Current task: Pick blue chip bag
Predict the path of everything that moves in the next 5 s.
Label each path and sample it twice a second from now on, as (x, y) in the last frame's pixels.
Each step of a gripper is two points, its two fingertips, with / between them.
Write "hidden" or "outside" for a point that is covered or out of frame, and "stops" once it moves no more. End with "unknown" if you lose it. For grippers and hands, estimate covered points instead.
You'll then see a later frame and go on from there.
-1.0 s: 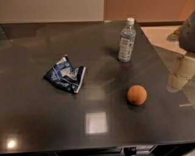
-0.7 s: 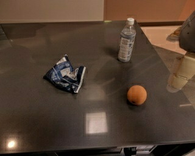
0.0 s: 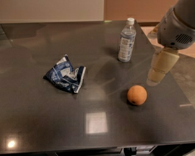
blue chip bag: (66, 76) (66, 76) (66, 76) (66, 76) (66, 76) (66, 76) (66, 76) (66, 76) (66, 76) (67, 75) (69, 73)
robot gripper: (151, 84)/(149, 36) (130, 84)/(127, 38) (110, 87)/(108, 43) (98, 89)/(98, 47) (90, 90)/(90, 50) (84, 89)/(85, 51) (79, 91)/(80, 53) (75, 94)/(77, 55) (72, 96)/(74, 59) (74, 88)/(75, 63) (76, 80)/(77, 67)

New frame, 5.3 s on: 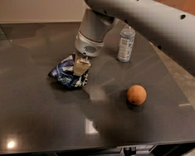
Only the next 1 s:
blue chip bag: (70, 73) (69, 64) (65, 53)
robot gripper: (77, 75)/(77, 70) (78, 66)/(79, 62) (78, 55)/(78, 51)

